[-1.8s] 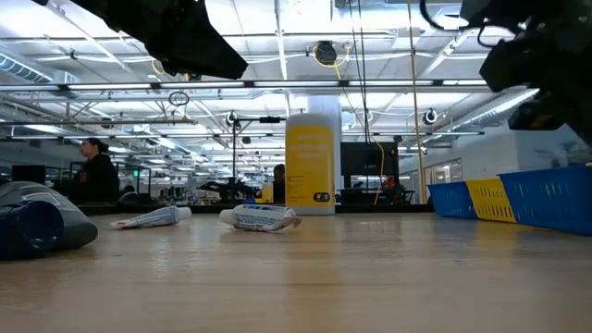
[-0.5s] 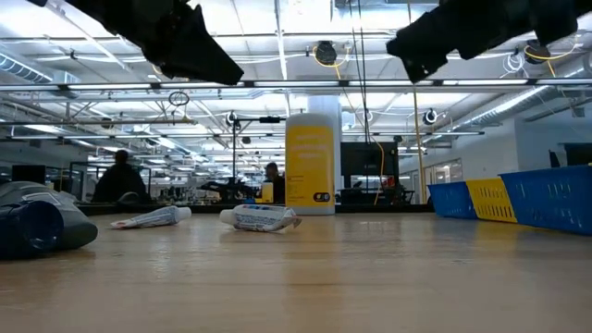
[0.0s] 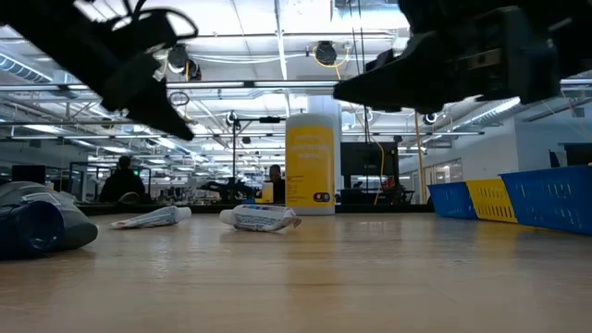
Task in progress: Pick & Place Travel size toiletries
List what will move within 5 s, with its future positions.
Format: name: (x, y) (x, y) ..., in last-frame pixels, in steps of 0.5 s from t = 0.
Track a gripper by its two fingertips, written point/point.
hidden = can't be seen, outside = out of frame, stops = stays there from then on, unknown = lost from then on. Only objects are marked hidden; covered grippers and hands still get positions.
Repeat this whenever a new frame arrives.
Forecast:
white toothpaste tube: (260, 218) (260, 218) (253, 217) (353, 175) (446, 158) hidden hidden hidden hidden hidden hidden
gray bottle: (39, 216) (39, 216) (39, 216) (39, 216) (39, 216) (39, 216) (39, 216) (39, 216) (39, 216) (36, 216) (21, 216)
robot's left gripper: (190, 138)/(194, 139) (182, 172)/(187, 171) (183, 172)/(189, 170) (184, 171)/(189, 169) (184, 171)/(189, 169) (184, 171)/(189, 169) (184, 171)/(189, 169) (187, 168)/(193, 166) (191, 169)/(193, 167) (103, 189)/(64, 180) (47, 234)/outside
robot's right gripper: (347, 93)/(341, 94) (278, 180)/(283, 171) (284, 222)/(289, 215) (364, 166)/(363, 165) (482, 130)/(479, 128) (477, 162)/(469, 157) (476, 143)/(469, 130) (403, 95)/(399, 100) (393, 92)/(366, 96) (351, 139)/(333, 139) (353, 151)/(335, 151)

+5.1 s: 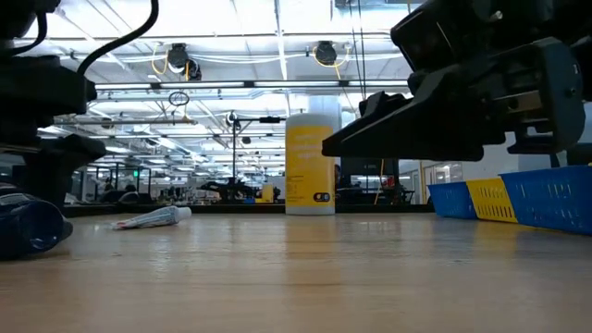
gray bottle: (18, 216) (123, 175) (248, 178) (303, 179) (329, 183) (329, 200) (313, 214) (326, 194) (350, 167) hidden hidden
robot's left gripper: (40, 236)/outside (141, 192)/(114, 193) (259, 199)/(253, 185) (341, 184)/(348, 175) (342, 184)/(348, 176) (333, 197)/(334, 192) (324, 204)/(327, 202) (266, 152)/(269, 145) (242, 150)/(247, 154) (240, 158)/(246, 161) (240, 158)/(247, 161)
robot's right gripper: (354, 152)/(336, 152) (349, 154)/(335, 158) (352, 126)/(339, 118) (349, 150)/(338, 153) (359, 174)/(355, 173) (367, 183)/(362, 182) (345, 210)/(338, 203) (337, 222)/(333, 218) (500, 113)/(478, 127) outside outside

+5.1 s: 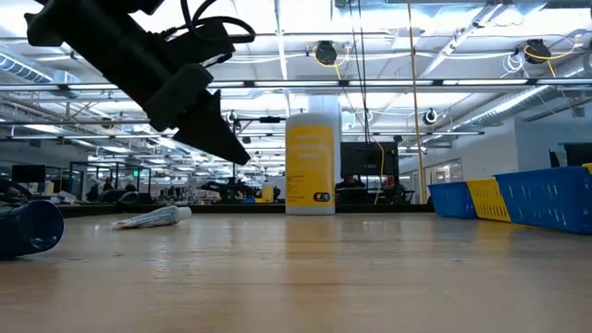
dark blue tube: (20, 230) (20, 230) (20, 230) (37, 224) (80, 207) (122, 191) (209, 198) (300, 223) (304, 222) (314, 223) (319, 224)
robot's left gripper: (241, 157)/(248, 160) (248, 149)/(256, 151) (194, 118)/(180, 123) (25, 188)/outside (16, 246)/outside (121, 242)/(96, 247) (285, 100)/(282, 93) (311, 84)/(311, 82) (227, 189)/(227, 189) (258, 232)/(258, 232) (217, 236)/(217, 236)
robot's right gripper: outside outside (366, 73)/(347, 78) (342, 130)/(330, 132) (341, 133)/(329, 135) (342, 136)/(330, 137) (380, 138)/(369, 138) (385, 152)/(376, 156) (350, 186)/(340, 182) (407, 198)/(372, 207) (401, 196)/(375, 206)

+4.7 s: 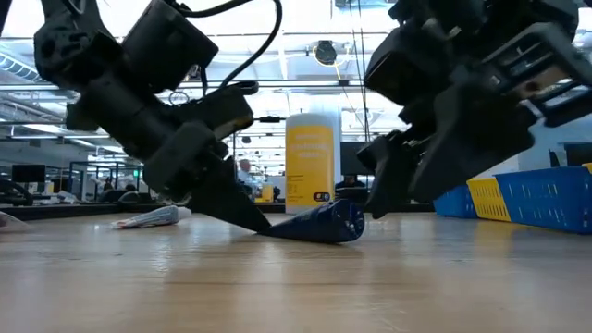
dark blue tube: (319, 224) (319, 224) (332, 225) (332, 224) (349, 202) (442, 126) (522, 148) hidden hidden hidden hidden
robot's left gripper: (252, 241)/(252, 241) (237, 239)/(237, 239) (320, 226)/(320, 226) (248, 166)/(248, 166) (241, 170)/(241, 170) (241, 169)/(242, 169) (242, 168)/(243, 168) (243, 169)/(244, 169) (243, 169)/(243, 169) (243, 169)/(244, 169) (193, 149)/(191, 150)
robot's right gripper: (415, 192)/(380, 206) (400, 196)/(375, 205) (393, 197)/(367, 201) (350, 220)/(323, 211) (343, 216)/(335, 213) (450, 125)/(447, 125) (533, 150)/(530, 149) (534, 165)/(529, 163) (531, 164)/(522, 159) (427, 94)/(421, 101) (394, 110)/(380, 115)

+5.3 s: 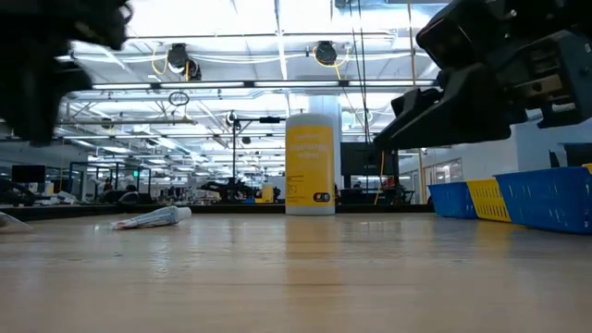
plastic-wrapped round compact: (3, 221) (3, 221) (5, 217) (20, 205) (234, 112) (333, 119) (347, 129) (419, 121) (534, 118) (565, 154) (566, 165)
robot's left gripper: (46, 146)/(27, 141) outside outside (18, 185)/(18, 185) (223, 56)/(223, 56) (313, 67)/(313, 67) (313, 68)/(313, 67) (283, 86)/(281, 81) (271, 125)/(274, 124) stops
robot's right gripper: (397, 139)/(382, 142) (396, 133)/(381, 136) (396, 133)/(381, 136) (396, 133)/(381, 136) (388, 131)/(372, 137) (375, 147)/(354, 150) (361, 128)/(355, 130) (420, 112)/(418, 112) (581, 113)/(578, 114) outside outside/(588, 150)

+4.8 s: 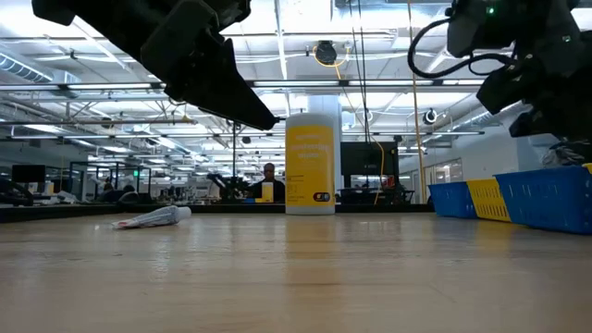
plastic-wrapped round compact: hidden hidden hidden hidden hidden hidden hidden hidden hidden (166, 152) (254, 146)
robot's left gripper: (271, 126)/(274, 124) (272, 126)/(275, 124) (272, 126)/(276, 124) (268, 133)/(271, 131) (131, 146)/(127, 147) outside outside outside outside (213, 75)/(213, 74) (344, 79)/(345, 78)
robot's right gripper: outside (572, 126)/(559, 136) (466, 141)/(463, 143) (513, 172)/(513, 172) (382, 52)/(382, 53) (389, 97)/(389, 97) (390, 101)/(390, 101) (390, 101)/(390, 101) (390, 101)/(390, 101) (405, 98)/(392, 104) (405, 88)/(379, 101)

